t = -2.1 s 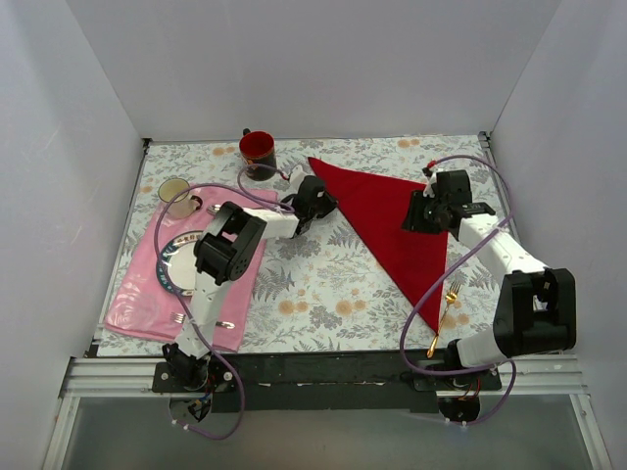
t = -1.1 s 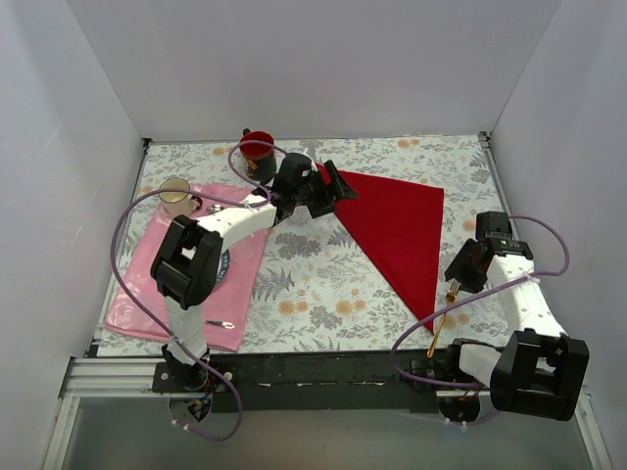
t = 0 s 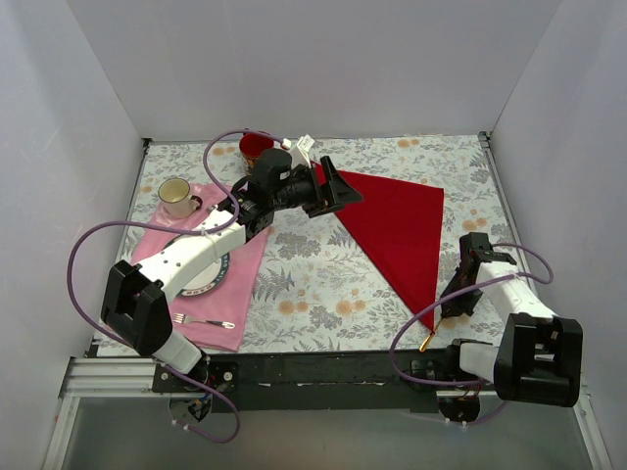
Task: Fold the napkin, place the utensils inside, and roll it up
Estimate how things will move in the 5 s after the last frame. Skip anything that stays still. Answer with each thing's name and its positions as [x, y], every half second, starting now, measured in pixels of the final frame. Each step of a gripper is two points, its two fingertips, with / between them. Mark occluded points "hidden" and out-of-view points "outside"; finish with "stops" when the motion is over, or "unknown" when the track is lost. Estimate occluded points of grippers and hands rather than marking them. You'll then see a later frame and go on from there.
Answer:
gold fork: [444, 317] [440, 289] [394, 227] [371, 230] [367, 234] stops
robot's left gripper: [345, 206]/[362, 198] [342, 207]/[360, 200] [314, 194]/[335, 186] [305, 191]/[327, 183] [305, 191]/[327, 183] [305, 191]/[327, 184] [305, 191]/[327, 184] [306, 192]/[327, 185] [305, 192]/[327, 184] [304, 189]/[323, 181] [310, 194]/[323, 190]
robot's right gripper: [445, 314]/[446, 314] [461, 272]/[461, 272] [391, 214]/[391, 214] [356, 227]/[356, 227] [361, 227]/[361, 227] [359, 232]/[359, 232] [363, 235]/[363, 235] [363, 235]/[363, 235] [361, 236]/[366, 233] [372, 207]/[387, 201] [392, 237]/[408, 232]

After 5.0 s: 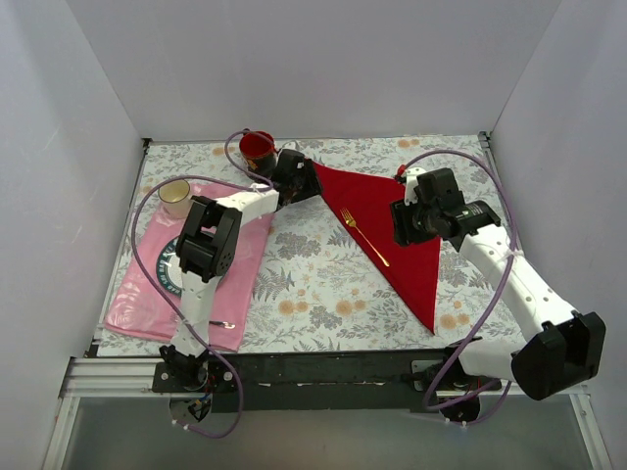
red cloth napkin: [394, 227] [394, 227] [394, 227] [394, 227] [394, 228] [396, 231] [399, 234] stops
robot's left gripper: [309, 192]/[322, 188] [305, 178]/[315, 173] [302, 170]/[311, 166] [310, 163]/[312, 162] [315, 171]/[315, 171] [334, 162]/[334, 162] [362, 196]/[362, 196] [368, 208]/[368, 208] [375, 224]/[375, 224] [374, 232]/[381, 232] [376, 220]/[387, 220]
robot's right gripper: [394, 238]/[411, 233] [399, 239]/[417, 232] [400, 239]/[417, 232] [400, 242]/[418, 236] [399, 243]/[417, 237] [399, 242]/[418, 236] [398, 244]/[418, 239] [398, 248]/[417, 243] [402, 248]/[422, 246] [403, 252]/[423, 250] [397, 248]/[417, 247]

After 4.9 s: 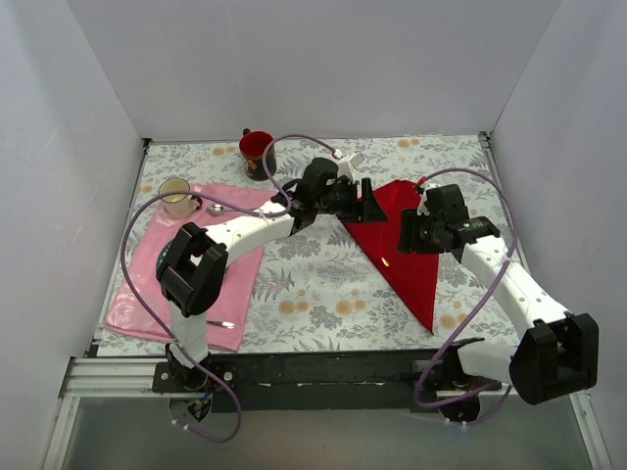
robot's left gripper: [376, 220]/[387, 220] [358, 232]/[368, 229] [351, 219]/[362, 216] [348, 219]/[359, 216] [347, 219]/[358, 216] [352, 234]/[365, 237] [418, 323]/[421, 329] [427, 324]/[433, 336] [428, 316]/[434, 333] [431, 322]/[433, 328] [429, 314]/[429, 314]
robot's right gripper: [397, 248]/[417, 247] [375, 256]/[388, 256] [375, 264]/[384, 264] [381, 264]/[382, 264] [384, 264]/[386, 264] [436, 233]/[457, 237] [468, 233]/[492, 239] [467, 234]/[491, 240] [463, 232]/[487, 238] [462, 232]/[485, 238] [469, 224]/[494, 230]

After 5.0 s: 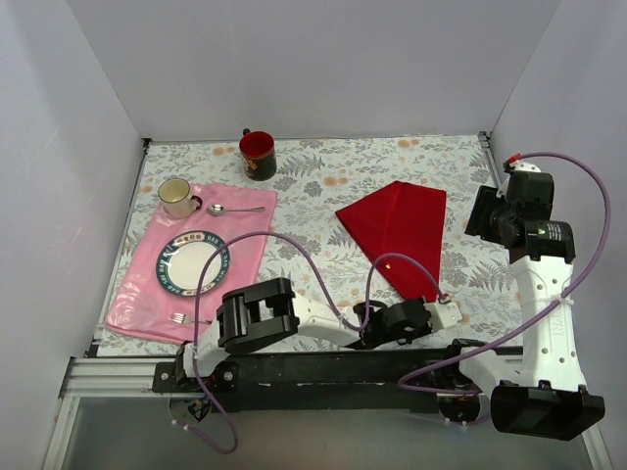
red cloth napkin: [403, 238] [398, 230] [396, 224] [393, 221] stops
robot's left gripper: [429, 318]/[429, 318] [409, 252]/[409, 252] [402, 231]/[402, 231] [372, 200]/[372, 200] [364, 199]/[364, 199] [354, 201]/[355, 201] [331, 201]/[354, 196] [352, 204]/[371, 204] [344, 216]/[360, 217] stops
robot's right gripper: [469, 224]/[493, 231] [467, 221]/[492, 227] [463, 220]/[487, 226] [451, 221]/[474, 226] [439, 226]/[461, 230] [416, 232]/[437, 235] [405, 236]/[425, 238] [413, 235]/[432, 239] stops

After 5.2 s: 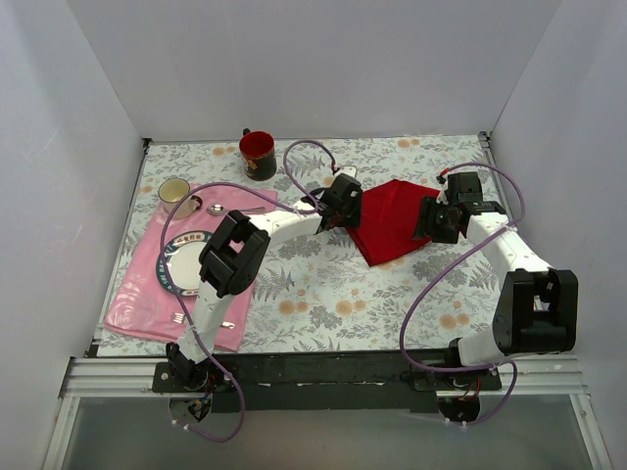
robot's left gripper: [345, 218]/[357, 219] [347, 218]/[357, 220] [349, 208]/[359, 211] [345, 211]/[353, 213] [354, 206]/[354, 206] [350, 207]/[350, 207] [344, 203]/[344, 203] [341, 202]/[341, 202] [337, 201]/[344, 202] [298, 185]/[323, 179] [277, 225]/[297, 212]
robot's right gripper: [413, 235]/[433, 239] [413, 235]/[433, 239] [413, 235]/[433, 239] [413, 235]/[433, 239] [413, 235]/[433, 239] [409, 237]/[428, 241] [411, 233]/[421, 235] [411, 232]/[419, 234] [419, 226]/[428, 226] [388, 213]/[414, 209] [347, 239]/[363, 231]

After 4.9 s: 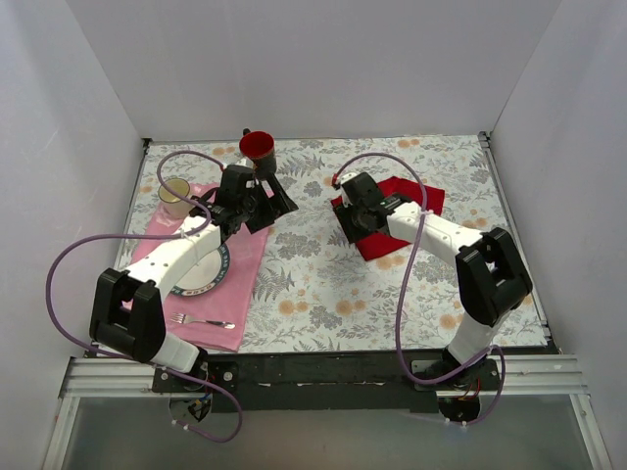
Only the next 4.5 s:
robot's left gripper: [275, 219]/[296, 206] [283, 231]/[300, 218] [285, 231]/[302, 217] [289, 236]/[306, 219] [297, 237]/[313, 216] [297, 240]/[313, 220] [290, 231]/[308, 212] stops
robot's right gripper: [349, 236]/[365, 228] [353, 245]/[367, 236] [355, 246]/[368, 238] [358, 245]/[367, 240] [360, 242]/[362, 241] [353, 246]/[369, 235] [345, 232]/[361, 223] [347, 232]/[359, 226] [351, 228]/[356, 225] [355, 227]/[355, 227]

